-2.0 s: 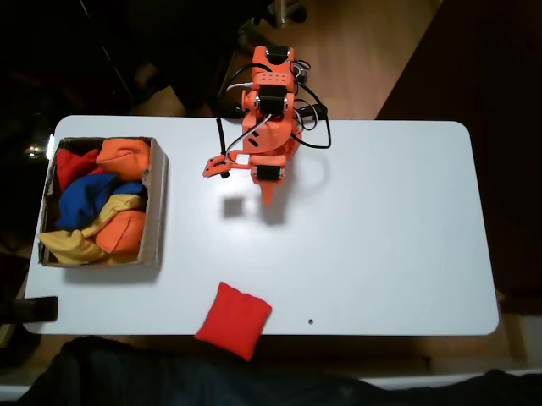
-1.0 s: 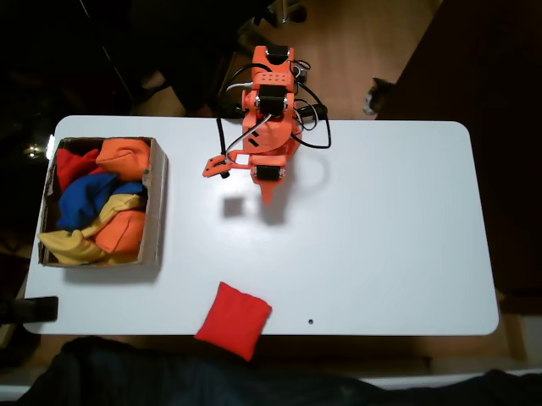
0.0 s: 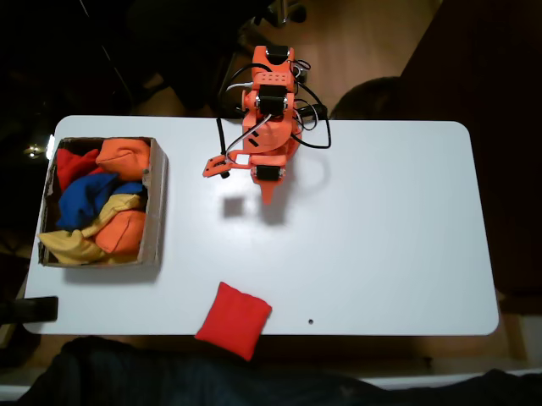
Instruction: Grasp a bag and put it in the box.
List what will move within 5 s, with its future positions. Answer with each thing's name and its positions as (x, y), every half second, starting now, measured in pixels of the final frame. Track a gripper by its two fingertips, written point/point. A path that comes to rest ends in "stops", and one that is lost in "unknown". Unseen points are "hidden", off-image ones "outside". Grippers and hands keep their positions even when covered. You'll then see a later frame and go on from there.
gripper: (267, 203)/(267, 203) (267, 203)/(267, 203) (267, 203)/(267, 203) (267, 203)/(267, 203) (267, 203)/(267, 203) (268, 203)/(268, 203) (264, 218)/(264, 218) (264, 224)/(264, 224) (264, 229)/(264, 229) (260, 239)/(260, 239) (253, 250)/(253, 250)

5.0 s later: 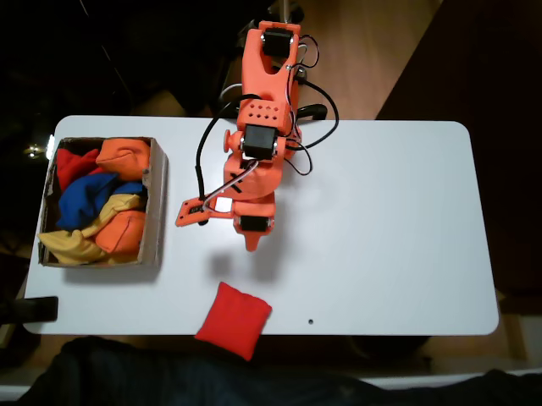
gripper: (253, 250)/(253, 250) (244, 264)/(244, 264) (237, 278)/(237, 278) (236, 288)/(236, 288) (236, 302)/(236, 302) (236, 311)/(236, 311) (235, 315)/(235, 315) (233, 315)/(233, 315) (231, 315)/(229, 324) (233, 305)/(221, 339) (242, 293)/(230, 331)

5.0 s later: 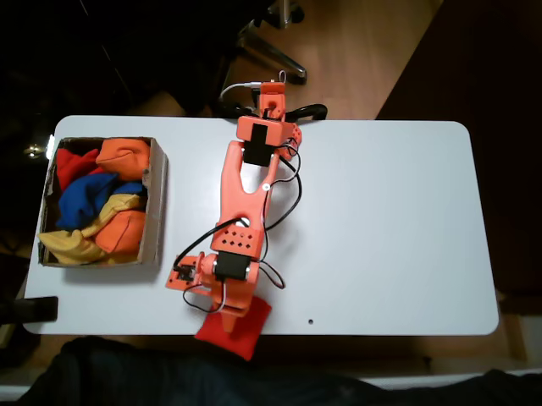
red bean bag: (234, 321) (234, 321) (234, 321) (234, 321) (234, 321) (234, 321) (235, 321) (234, 318) (234, 315) (231, 302) (229, 289)
gripper: (242, 292)/(229, 331) (242, 291)/(228, 333) (243, 291)/(226, 336) (239, 293)/(221, 338) (240, 293)/(222, 337) (240, 295)/(225, 334) (239, 298)/(230, 324) (239, 297)/(234, 313) (235, 295)/(233, 301) (232, 285)/(231, 289) (231, 281)/(230, 283)

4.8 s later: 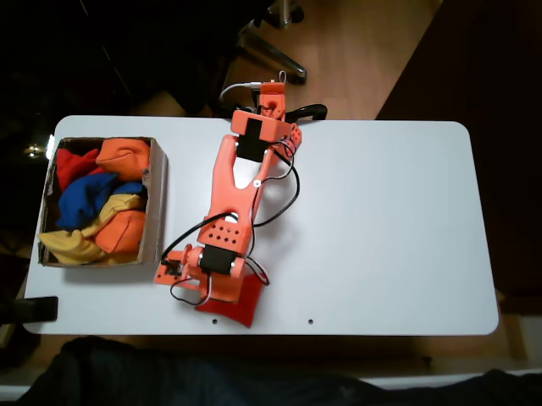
red bean bag: (229, 292) (229, 285) (227, 282) (220, 275) (204, 259) (173, 234) (129, 203) (105, 188) (87, 179) (71, 178) (70, 181)
gripper: (232, 283)/(231, 285) (229, 283)/(229, 284) (227, 279)/(226, 281) (222, 267)/(221, 268) (203, 245)/(202, 246) (172, 217)/(171, 218) (129, 187)/(128, 187) (89, 157)/(87, 157) (72, 155)/(70, 155) (57, 162)/(55, 162) (59, 166)/(58, 166)

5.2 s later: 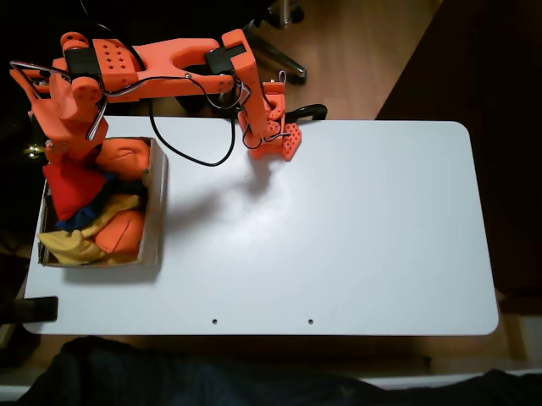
red bean bag: (73, 183) (82, 182) stops
gripper: (63, 167)/(61, 167) (95, 166)/(91, 168) (120, 166)/(87, 185) (134, 166)/(91, 191) (160, 178)/(119, 201) (208, 194)/(179, 213) (250, 206)/(240, 223) (272, 215)/(272, 222) stops

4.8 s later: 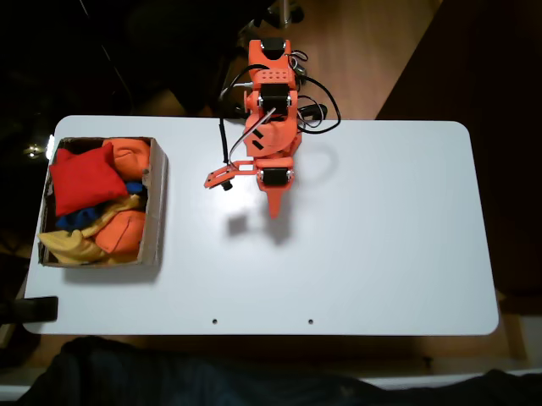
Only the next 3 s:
gripper: (274, 218)/(274, 218) (271, 216)/(271, 216) (271, 212)/(271, 212) (273, 207)/(273, 207) stops

